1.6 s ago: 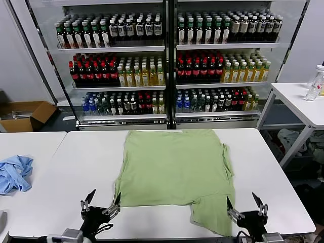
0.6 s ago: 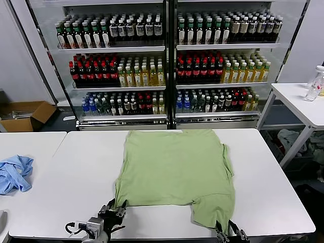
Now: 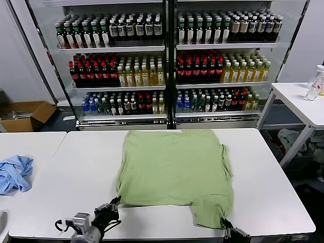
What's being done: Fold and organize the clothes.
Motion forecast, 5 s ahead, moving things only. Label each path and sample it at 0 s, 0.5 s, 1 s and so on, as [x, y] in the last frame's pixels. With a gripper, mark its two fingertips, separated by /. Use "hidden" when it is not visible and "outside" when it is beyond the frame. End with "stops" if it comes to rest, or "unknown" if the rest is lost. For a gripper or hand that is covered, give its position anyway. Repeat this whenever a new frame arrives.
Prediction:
light green T-shirt: [177, 172] [176, 166] [174, 159] [174, 156] [174, 156] [175, 156] [175, 170] [175, 183] [175, 185] stops
robot's left gripper: [120, 195]/[121, 195] [121, 179]/[122, 179] [122, 163]/[123, 163] [120, 161]/[128, 161] [120, 170]/[133, 170] [128, 176]/[131, 176] [128, 184]/[130, 184] [118, 207]/[122, 207] [100, 184]/[116, 185] [107, 160]/[125, 161] [118, 153]/[132, 154]
robot's right gripper: [226, 201]/[224, 201] [227, 170]/[226, 170] [221, 154]/[219, 154] [228, 156]/[217, 158] [239, 171]/[223, 173] [230, 179]/[227, 179] [232, 195]/[230, 195] [242, 196]/[232, 198] [239, 160]/[219, 162] [221, 141]/[205, 142] [211, 143]/[199, 144]

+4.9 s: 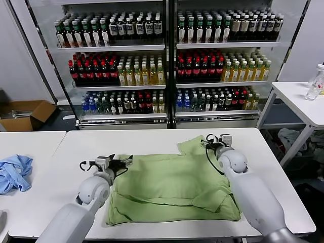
light green T-shirt: [175, 186] [175, 186] [175, 186] [175, 186] [175, 186] [175, 186] [175, 186] [173, 184] [173, 184] [174, 189] [174, 195]
robot's left gripper: [116, 154]/[132, 154] [123, 156]/[128, 156] [124, 161]/[125, 161] [125, 157]/[126, 157] [120, 153]/[122, 153] [117, 157]/[129, 158] [118, 161]/[131, 162] [123, 162]/[125, 162] [128, 158]/[129, 159] [125, 166]/[126, 166] [122, 182]/[123, 182]
robot's right gripper: [214, 143]/[199, 143] [205, 146]/[200, 146] [201, 146]/[200, 146] [202, 138]/[201, 138] [204, 137]/[203, 137] [204, 138]/[203, 139] [203, 138]/[202, 138] [205, 137]/[204, 137] [212, 135]/[211, 135] [223, 151]/[222, 151] [224, 170]/[221, 170]

